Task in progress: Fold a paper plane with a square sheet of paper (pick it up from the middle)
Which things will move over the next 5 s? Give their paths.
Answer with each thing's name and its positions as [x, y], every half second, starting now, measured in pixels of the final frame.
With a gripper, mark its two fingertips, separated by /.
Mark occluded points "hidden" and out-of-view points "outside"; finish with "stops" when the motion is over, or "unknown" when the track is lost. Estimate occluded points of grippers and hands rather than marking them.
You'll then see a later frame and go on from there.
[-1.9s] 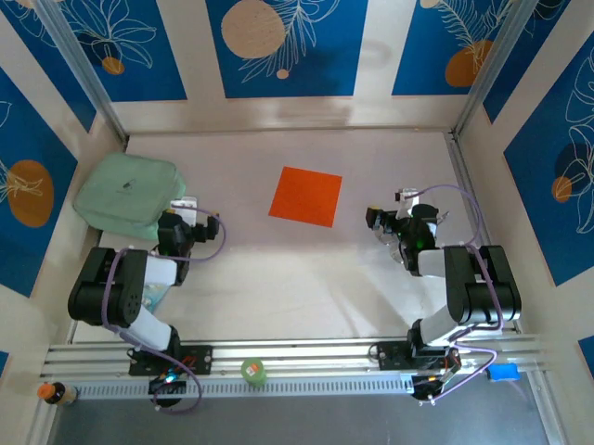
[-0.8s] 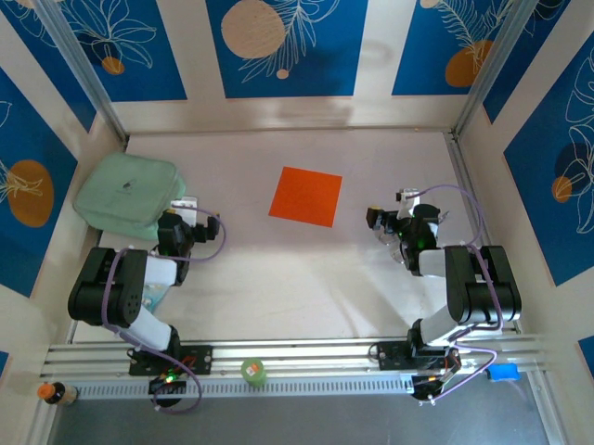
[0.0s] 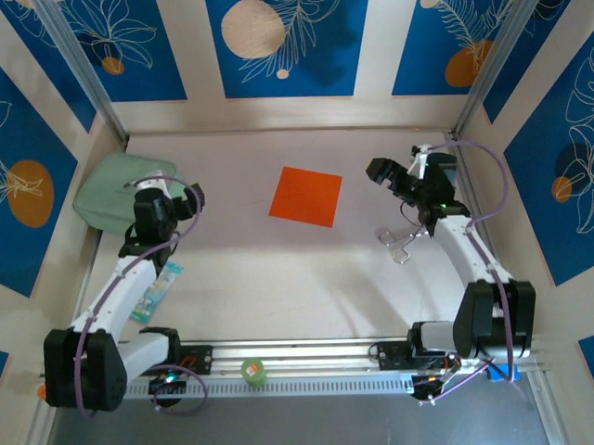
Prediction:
orange square sheet of paper: [305, 197] [305, 197] [302, 210] [298, 224] [294, 238] [291, 251] [287, 264] [286, 269] stops
robot's left gripper: [160, 199]/[192, 188] [207, 224]/[231, 213] [218, 233]/[243, 224] [214, 236]/[240, 227] [215, 241]/[240, 232] [215, 241]/[241, 232] [215, 239]/[238, 230] [256, 250]/[281, 250] [274, 263]/[300, 266] [269, 265]/[298, 271] [271, 262]/[302, 268]
robot's right gripper: [370, 166]/[392, 179] [317, 181]/[335, 194] [302, 187]/[320, 201] [299, 204]/[318, 216] [290, 234]/[310, 245] [292, 224]/[311, 235] [285, 251]/[305, 262] [316, 237]/[336, 252] [330, 235]/[349, 252] stops

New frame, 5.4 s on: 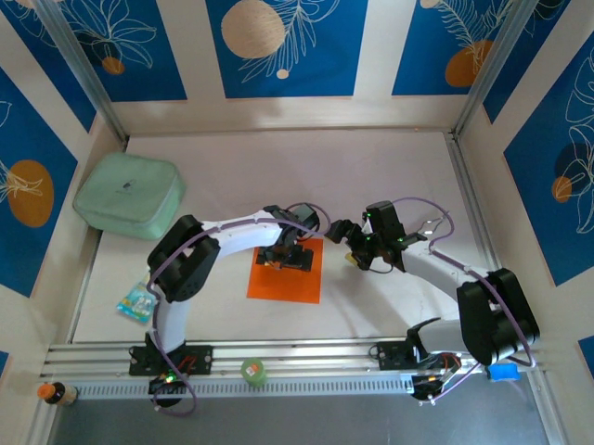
orange square sheet of paper: [286, 269] [286, 268] [286, 268] [287, 267] [296, 256] [311, 247] [316, 248] [313, 256] [306, 260] [301, 262] [301, 262]
robot's left gripper: [270, 264]/[301, 269] [270, 264]/[300, 269] [272, 264]/[300, 269] [279, 264]/[294, 266] [285, 253]/[299, 254] [300, 245]/[309, 240] [310, 250]/[317, 244] [302, 259]/[314, 253] [287, 260]/[303, 256] [282, 260]/[296, 257] [283, 262]/[296, 259]
robot's right gripper: [328, 236]/[348, 255] [330, 236]/[350, 255] [330, 237]/[350, 256] [332, 235]/[351, 254] [340, 230]/[359, 250] [347, 229]/[364, 249] [345, 226]/[360, 245] [341, 230]/[356, 249] [334, 233]/[349, 251] stops

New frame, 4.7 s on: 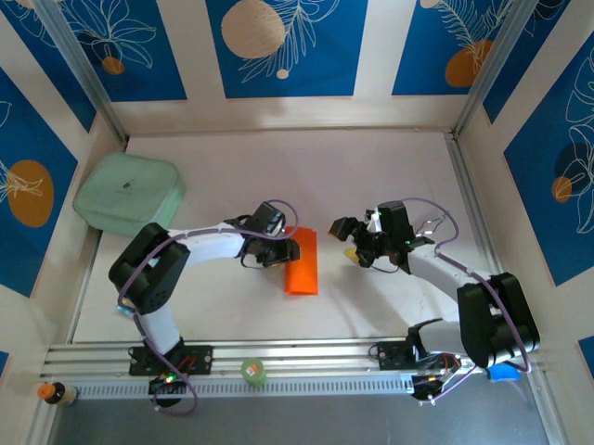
robot's right gripper: [330, 233]/[346, 251] [330, 232]/[346, 250] [330, 233]/[346, 251] [330, 233]/[346, 251] [330, 234]/[346, 252] [328, 236]/[343, 253] [324, 240]/[338, 256] [321, 245]/[335, 259] [324, 246]/[337, 258] [325, 246]/[336, 257] [320, 257]/[322, 258]

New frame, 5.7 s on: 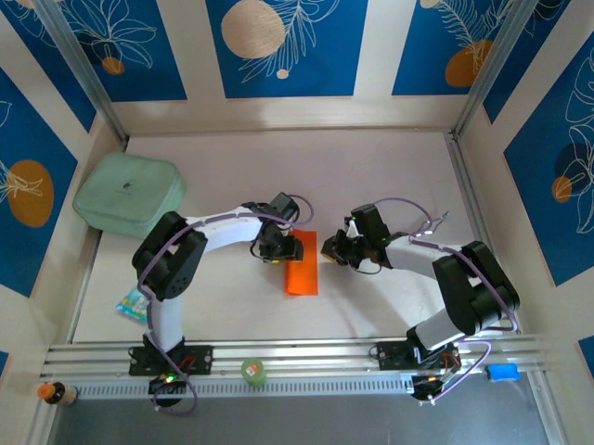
robot's right gripper: [323, 252]/[325, 253] [323, 252]/[325, 253] [323, 252]/[325, 254] [323, 252]/[325, 254] [323, 252]/[325, 253] [329, 251]/[331, 252] [331, 250]/[333, 252] [341, 244]/[343, 246] stops

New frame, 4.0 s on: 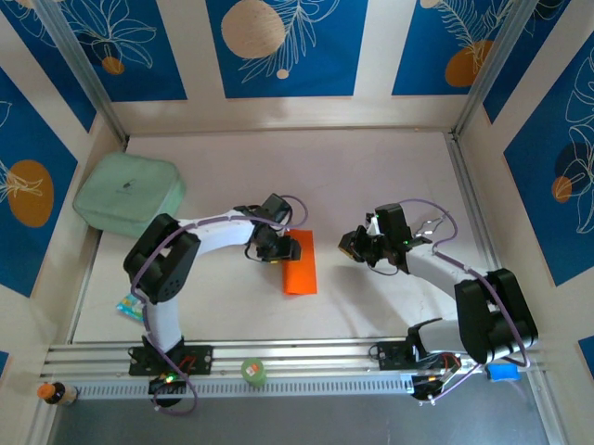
robot's left gripper: [279, 260]/[294, 259] [279, 260]/[291, 260] [279, 260]/[293, 260] [279, 260]/[293, 260] [279, 261]/[293, 260] [279, 261]/[293, 260] [279, 260]/[294, 259] [291, 240]/[296, 239] [304, 245]/[304, 245] [295, 253]/[295, 253] [301, 241]/[301, 241]
robot's right gripper: [340, 245]/[342, 247] [340, 245]/[342, 248] [339, 246]/[341, 248] [333, 252]/[336, 254] [312, 256]/[312, 256] [303, 257]/[303, 257] [306, 258]/[306, 258] [313, 253]/[313, 253] stops

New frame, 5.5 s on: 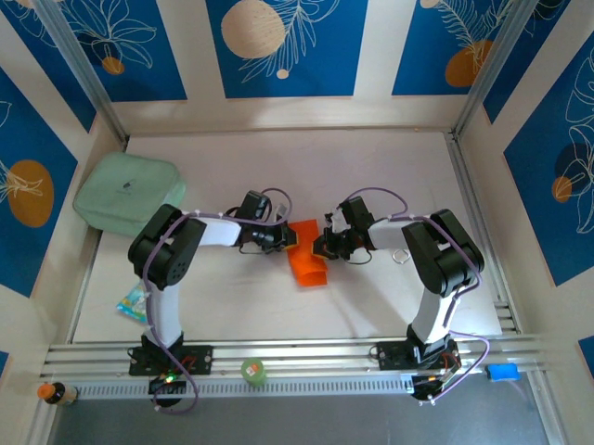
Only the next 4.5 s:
robot's left gripper: [297, 244]/[297, 243] [296, 239]/[297, 238] [296, 233]/[297, 233] [296, 233]/[297, 232] [287, 224]/[288, 223] [280, 220]/[282, 219] [302, 255]/[303, 254] [295, 266]/[296, 265] [301, 266]/[302, 266] [297, 276]/[299, 275]

